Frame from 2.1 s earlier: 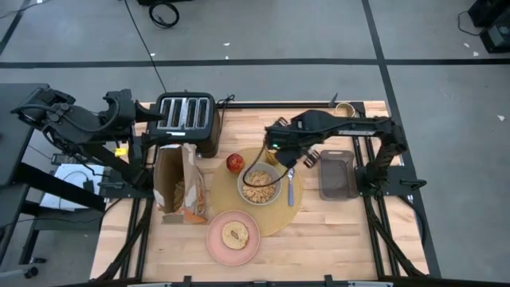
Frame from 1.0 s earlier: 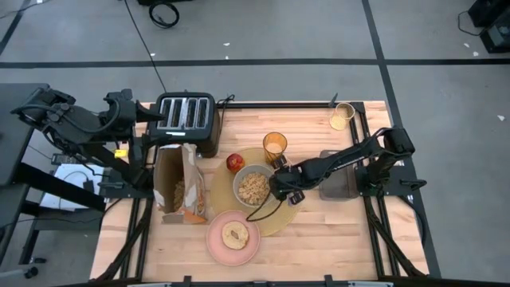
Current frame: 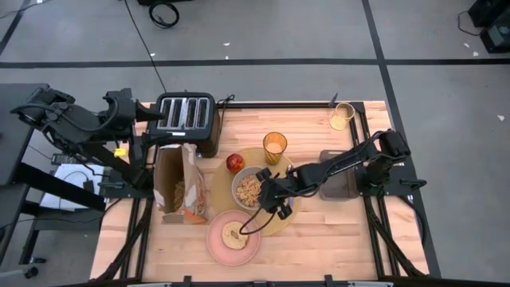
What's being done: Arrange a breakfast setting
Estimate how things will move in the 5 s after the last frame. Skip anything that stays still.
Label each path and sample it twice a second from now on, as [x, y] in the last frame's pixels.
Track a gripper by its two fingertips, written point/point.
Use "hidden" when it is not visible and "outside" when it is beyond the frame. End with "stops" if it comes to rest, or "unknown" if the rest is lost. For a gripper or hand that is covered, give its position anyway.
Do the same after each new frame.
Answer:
robot's left gripper: [170, 118]/[174, 135] [170, 118]/[174, 135] [170, 117]/[174, 135] [170, 117]/[174, 135] [172, 115]/[176, 133] [173, 107]/[176, 128] [174, 108]/[176, 128] [174, 109]/[176, 129] [180, 128]/[181, 144] [182, 139]/[181, 140] [178, 134]/[178, 137]
robot's right gripper: [262, 201]/[259, 195] [265, 207]/[261, 201] [266, 205]/[262, 199] [264, 204]/[261, 198] [259, 212]/[255, 205] [259, 248]/[253, 243] [256, 254]/[250, 249] [251, 248]/[245, 242] [264, 219]/[262, 214] [277, 181]/[277, 181] [310, 132]/[311, 131]

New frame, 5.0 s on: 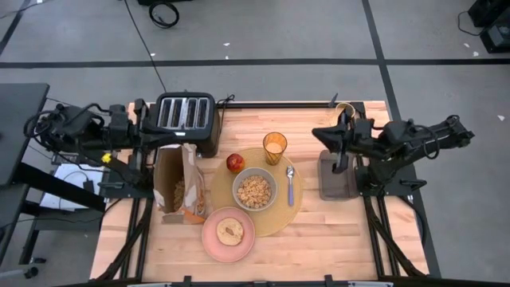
open cereal box: [179, 184] [179, 184] [179, 184] [179, 184] [179, 184] [179, 184] [179, 184] [179, 184] [179, 185] [178, 190] [175, 198]
robot's left gripper: [178, 134]/[178, 137] [164, 134]/[164, 136] [150, 136]/[149, 138] [149, 139]/[149, 141] [149, 135]/[149, 137] [147, 128]/[146, 130] [157, 108]/[158, 109] [163, 101]/[164, 101] [182, 109]/[183, 110] [191, 119]/[192, 120] [198, 133]/[198, 134]
robot's right gripper: [310, 132]/[311, 131] [327, 135]/[327, 133] [335, 135]/[335, 133] [341, 140]/[341, 139] [339, 146]/[339, 145] stops

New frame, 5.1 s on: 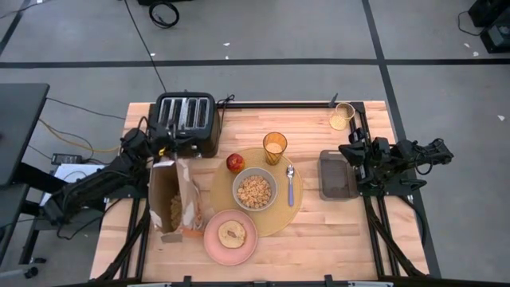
open cereal box: [175, 200] [172, 214] [172, 218] [172, 219] [171, 220] [169, 222] stops
robot's left gripper: [198, 135]/[199, 137] [203, 152]/[203, 153] [204, 162]/[204, 163] [206, 155]/[206, 156] [196, 152]/[196, 153] [199, 161]/[199, 162] stops
robot's right gripper: [338, 146]/[338, 145] [338, 145]/[338, 144] [338, 145]/[338, 144] [338, 143]/[338, 142] [338, 143]/[338, 142] [329, 156]/[329, 155] [319, 158]/[319, 158] [316, 155]/[316, 154] stops

